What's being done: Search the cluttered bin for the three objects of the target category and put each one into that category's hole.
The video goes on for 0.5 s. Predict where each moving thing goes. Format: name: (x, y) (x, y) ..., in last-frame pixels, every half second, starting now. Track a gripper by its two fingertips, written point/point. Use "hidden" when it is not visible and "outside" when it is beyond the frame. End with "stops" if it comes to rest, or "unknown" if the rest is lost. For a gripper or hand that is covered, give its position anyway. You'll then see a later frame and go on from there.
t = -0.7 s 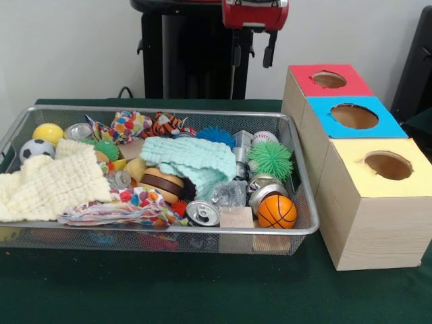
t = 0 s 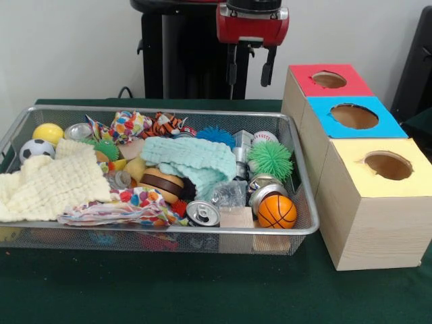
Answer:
gripper: (258, 88)/(232, 87) (256, 103)/(228, 101)

